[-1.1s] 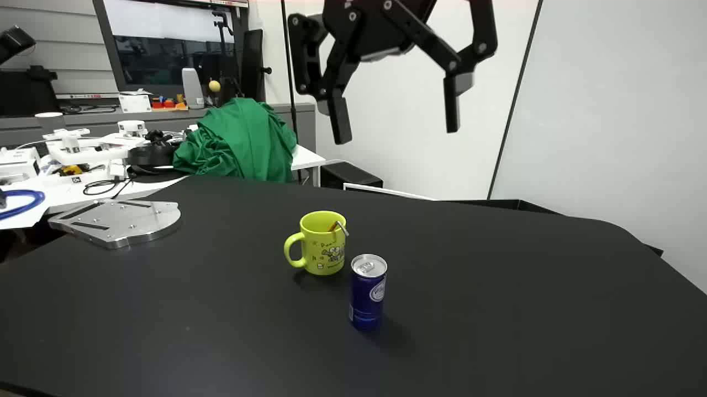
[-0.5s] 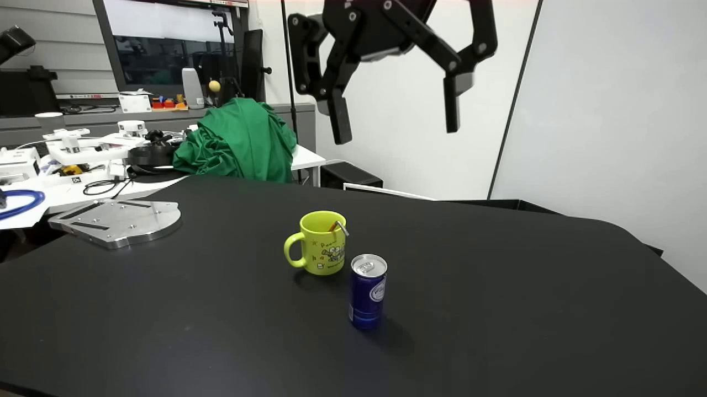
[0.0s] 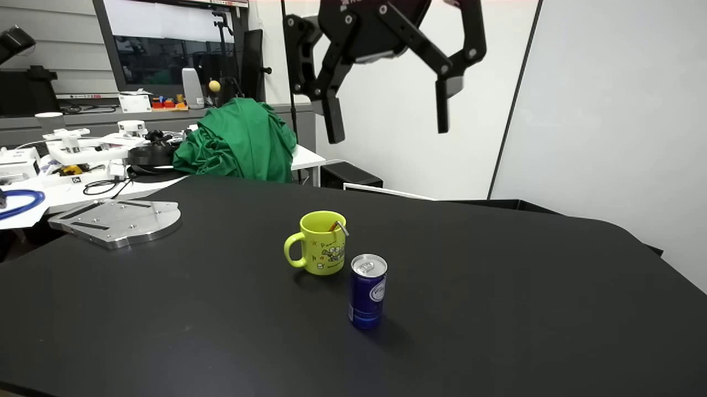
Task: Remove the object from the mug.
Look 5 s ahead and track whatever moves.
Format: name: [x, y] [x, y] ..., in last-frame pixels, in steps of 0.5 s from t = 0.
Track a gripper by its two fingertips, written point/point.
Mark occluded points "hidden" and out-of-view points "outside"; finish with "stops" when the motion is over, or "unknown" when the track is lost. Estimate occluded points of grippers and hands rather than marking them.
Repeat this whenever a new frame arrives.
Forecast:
gripper: [441, 127]/[344, 138] [429, 97]/[352, 113] [417, 115]/[362, 130] [391, 151]/[350, 166] [392, 154]/[350, 169] [397, 174]/[355, 186] [387, 193]/[348, 205] [366, 209]/[328, 220] [360, 221]/[321, 230] [353, 231]/[333, 236] [345, 238]/[340, 239]

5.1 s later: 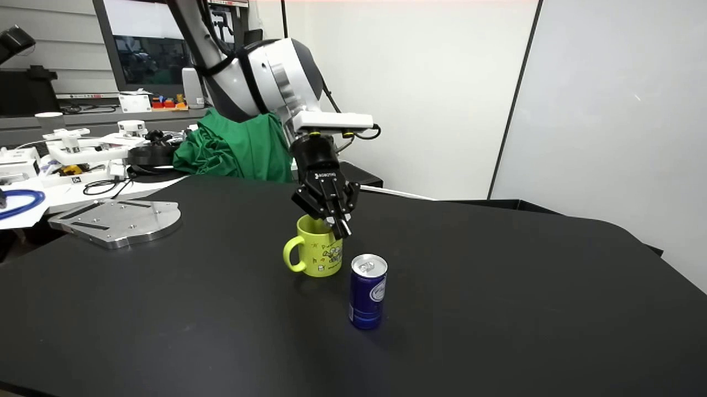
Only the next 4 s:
orange-handled hex key: [330, 237] [346, 194] [364, 165] [427, 219] [496, 286] [497, 279] [479, 283] [459, 287] [440, 291]
gripper: [345, 237]/[341, 238] [361, 195]/[356, 196] [378, 157]/[372, 157] [443, 232]/[436, 233] [504, 300]/[497, 301] [502, 296]/[495, 296] [475, 292]/[469, 291] [445, 287]/[439, 286] [451, 290]/[431, 285]

